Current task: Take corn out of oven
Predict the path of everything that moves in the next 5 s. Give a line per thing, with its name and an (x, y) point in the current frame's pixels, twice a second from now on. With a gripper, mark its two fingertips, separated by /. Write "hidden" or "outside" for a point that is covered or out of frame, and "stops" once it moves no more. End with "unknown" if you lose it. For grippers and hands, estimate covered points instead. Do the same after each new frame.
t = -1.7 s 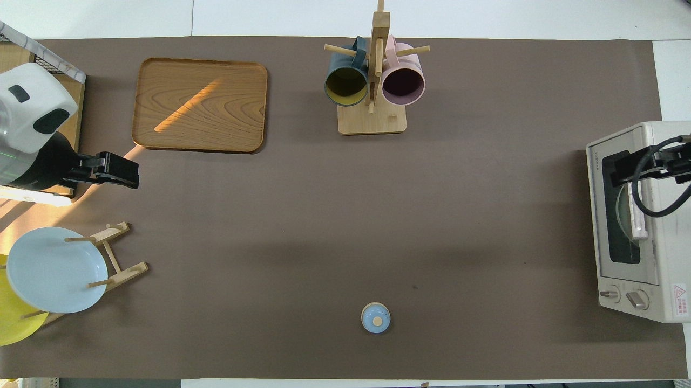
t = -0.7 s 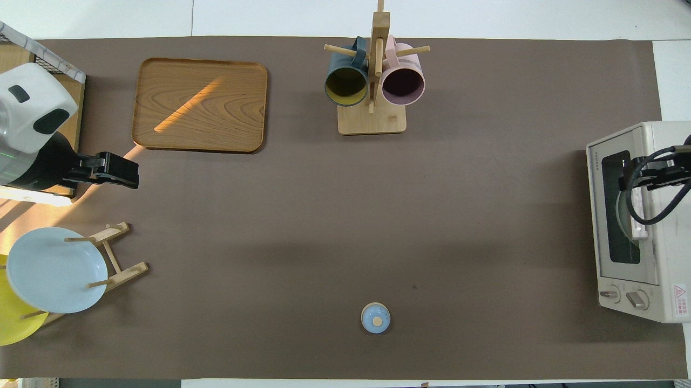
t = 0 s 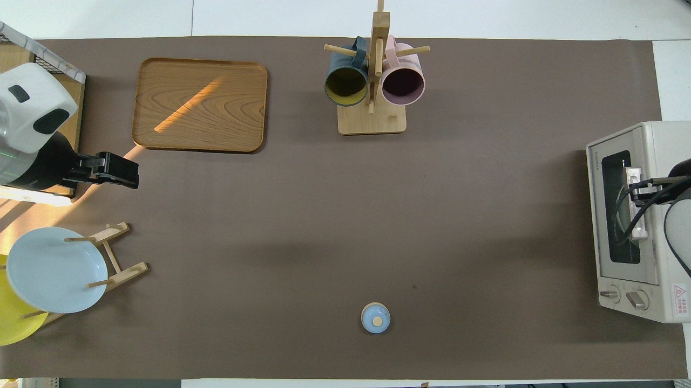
toaster oven door: (620, 204) (620, 204) (617, 204) (613, 205) (591, 207) (578, 209) (568, 210) (562, 211) stops
robot's right gripper: (640, 201)/(640, 201) (641, 211)/(641, 211) (639, 212)/(638, 212) (624, 212)/(624, 212) (583, 213)/(583, 213) (547, 213)/(546, 213) (534, 214)/(533, 214) (520, 216)/(519, 216) (516, 217)/(516, 217) (524, 210)/(514, 209) (580, 213)/(552, 209)

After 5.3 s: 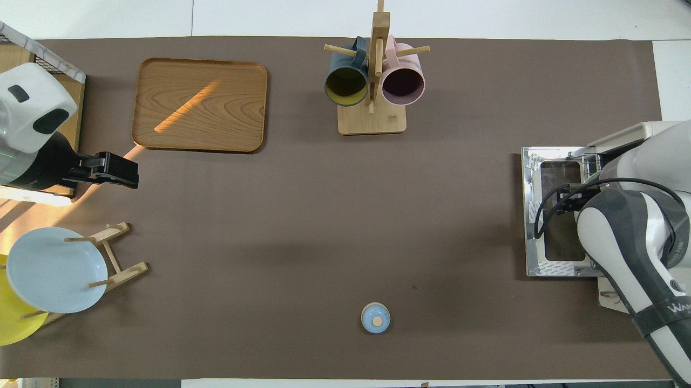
pale green plate: hidden (617, 206) (605, 205) (565, 204) (506, 202) (434, 209) (412, 214) (384, 230) stops
yellow corn cob: hidden hidden (604, 204) hidden hidden (434, 209) (413, 214) (385, 230) stops
robot's left gripper: (130, 179)/(72, 181) (130, 179)/(72, 181) (130, 179)/(72, 181) (130, 179)/(72, 181) (130, 179)/(72, 181) (127, 178)/(69, 180) (119, 170)/(61, 173) (116, 166)/(58, 169) (140, 168)/(82, 168) (259, 188)/(209, 183) (364, 211)/(319, 204)
robot's right gripper: (584, 212)/(558, 210) (580, 215)/(560, 216) (567, 214)/(565, 214) (527, 213)/(526, 214) (467, 215)/(466, 215) (378, 218)/(377, 218) (345, 227)/(344, 226) (343, 219)/(332, 217) (413, 192)/(411, 192) (489, 200)/(488, 200) (506, 207)/(506, 207)

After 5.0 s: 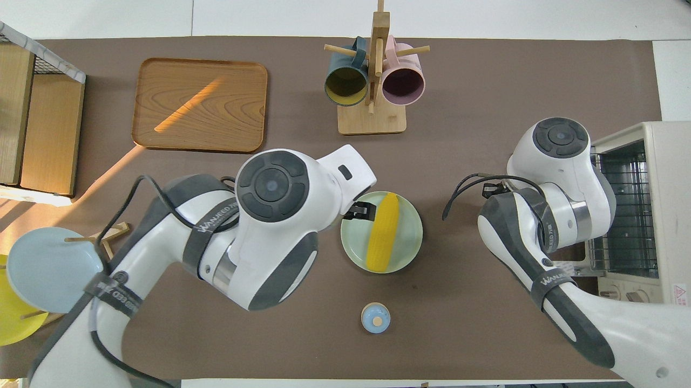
toaster oven door: (560, 211) (560, 211) (560, 211) (563, 211) (580, 208) (609, 205) (620, 204) stops
yellow corn cob: (382, 232) (382, 232) (382, 232) (382, 232) (373, 223) (355, 205) (287, 147) (233, 106) (221, 100) stops
robot's left gripper: (366, 211)/(321, 204) (405, 230)/(366, 219) (411, 240)/(373, 229) (408, 239)/(371, 229) (396, 234)/(374, 229) (363, 202)/(339, 199) (272, 135)/(248, 136) (235, 106)/(213, 107) (229, 100)/(208, 100) (227, 96)/(190, 95) (184, 89)/(135, 89)
robot's right gripper: (506, 207)/(506, 207) (513, 208)/(512, 208) (519, 207)/(519, 207) (538, 205)/(537, 205) (613, 201)/(613, 201) (637, 210)/(637, 210) (667, 212)/(666, 212) (666, 210)/(651, 211) (640, 200)/(622, 202) (660, 195)/(610, 202) (677, 184)/(615, 191)

